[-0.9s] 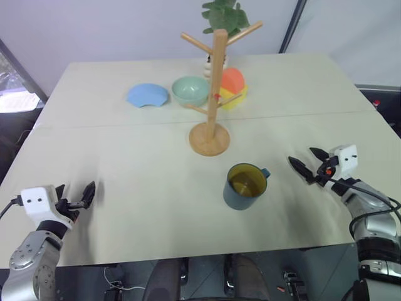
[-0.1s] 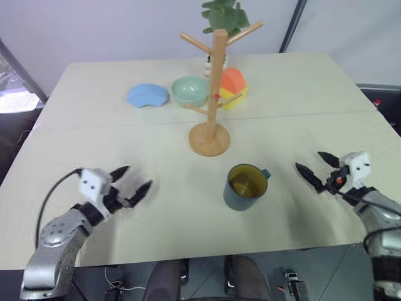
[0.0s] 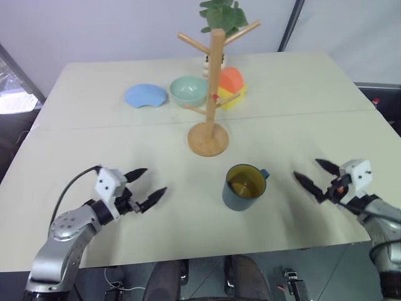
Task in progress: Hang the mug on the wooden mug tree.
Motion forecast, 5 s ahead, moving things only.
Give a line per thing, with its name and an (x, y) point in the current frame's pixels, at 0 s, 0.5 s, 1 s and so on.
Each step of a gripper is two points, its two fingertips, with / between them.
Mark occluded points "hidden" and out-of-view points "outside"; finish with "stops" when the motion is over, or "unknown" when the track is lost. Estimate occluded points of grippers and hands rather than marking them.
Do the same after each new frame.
blue mug with yellow interior: (245, 186) (243, 186) (242, 186) (241, 186) (245, 189) (234, 165) (218, 134) (207, 123) (202, 120) (201, 117) (200, 117)
left gripper: (148, 169)/(167, 187) (179, 179)/(191, 207) (192, 183)/(201, 215) (190, 183)/(200, 214) (186, 181)/(197, 211) (179, 163)/(193, 191) (170, 140)/(187, 166) (166, 132)/(185, 158) (166, 124)/(186, 151) (165, 119)/(186, 146) (164, 118)/(185, 144)
right gripper: (293, 171)/(315, 159) (272, 180)/(292, 164) (259, 184)/(275, 164) (256, 181)/(263, 166) (258, 175)/(260, 169) (245, 144)/(247, 139) (227, 110)/(229, 107) (217, 101)/(219, 97) (212, 98)/(215, 94) (211, 96)/(214, 92) (211, 97)/(217, 89)

